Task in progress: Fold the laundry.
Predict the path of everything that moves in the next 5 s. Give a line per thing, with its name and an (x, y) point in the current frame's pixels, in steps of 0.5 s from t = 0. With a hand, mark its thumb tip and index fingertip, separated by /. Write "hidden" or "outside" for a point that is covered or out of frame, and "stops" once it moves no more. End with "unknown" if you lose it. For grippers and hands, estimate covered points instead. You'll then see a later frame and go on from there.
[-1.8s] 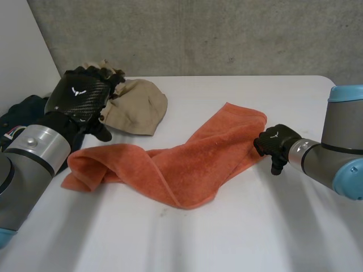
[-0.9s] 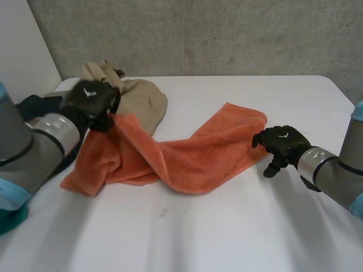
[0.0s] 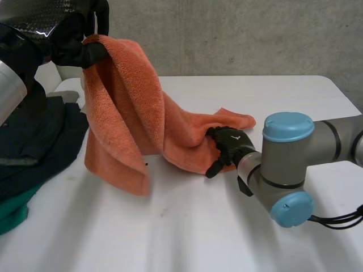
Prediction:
orange towel: (145, 121) (137, 112) (174, 103) (195, 103) (195, 126) (194, 148) (195, 145) (207, 165) (214, 116) (205, 129) (199, 145)
left robot hand: (104, 50)/(102, 39) (103, 36)/(98, 24) (105, 43)/(100, 32) (108, 83)/(106, 72) (111, 154)/(117, 130) (113, 171)/(127, 138) (111, 150)/(121, 130) (97, 169)/(108, 151) (96, 92)/(101, 76) (114, 122)/(119, 107) (108, 158)/(117, 139)
right robot hand: (209, 175)/(208, 134) (197, 161)/(196, 144) (269, 97)/(263, 80) (306, 81)/(296, 64) (290, 132)/(280, 117) (282, 162)/(271, 146) (284, 162)/(273, 146) (315, 185)/(297, 170) (333, 108)/(321, 92) (301, 121)/(291, 106) (296, 152)/(285, 137)

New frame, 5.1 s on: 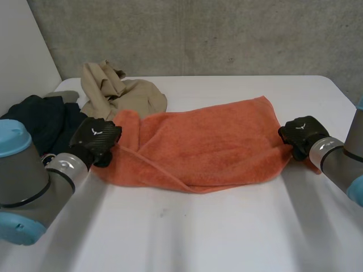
orange towel: (199, 147) (213, 164) (212, 125) (205, 78) (210, 130) (211, 133) (217, 149) (223, 164) (216, 81) (214, 94) (220, 142)
left robot hand: (106, 163)/(116, 143) (101, 168)/(111, 150) (95, 126)/(101, 111) (91, 80)/(91, 68) (97, 130)/(99, 117) (97, 128)/(99, 115) (99, 137)/(104, 123) (101, 147)/(109, 131) (76, 40)/(75, 28) (90, 86)/(91, 76) (93, 155)/(101, 142)
right robot hand: (297, 157)/(285, 142) (332, 177)/(314, 164) (336, 143)/(320, 128) (320, 100)/(309, 77) (310, 159)/(298, 120) (310, 168)/(303, 144) (323, 162)/(312, 142) (335, 156)/(321, 140) outside (331, 96)/(322, 83) (341, 141)/(329, 126)

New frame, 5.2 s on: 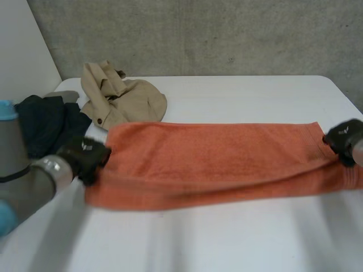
orange towel: (222, 162) (221, 142) (220, 146) (255, 150) (239, 148) (232, 153) (223, 154) (216, 154) (209, 154) stops
left robot hand: (92, 180)/(103, 165) (113, 128)/(119, 107) (115, 139)/(126, 92) (110, 146)/(120, 97) (108, 152)/(118, 102) (118, 156)/(131, 105) (124, 157)/(138, 104) (157, 165)/(171, 116) (196, 175)/(210, 131) (178, 162)/(193, 115) (187, 172)/(196, 130)
right robot hand: (346, 163)/(332, 147) (320, 123)/(314, 107) (333, 153)/(320, 120) outside (226, 129)/(209, 110) (255, 141)/(240, 98) (262, 143)/(258, 103) (250, 148)/(246, 109) (235, 155)/(228, 113) (236, 165)/(224, 124) (234, 162)/(225, 120)

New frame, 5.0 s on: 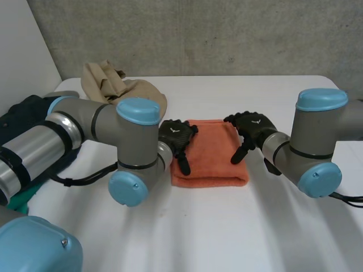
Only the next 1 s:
left robot hand: (187, 172)/(196, 130) (168, 138)/(187, 85) (181, 175)/(222, 105)
right robot hand: (234, 162)/(225, 120) (265, 147)/(264, 101) (233, 181)/(230, 138)

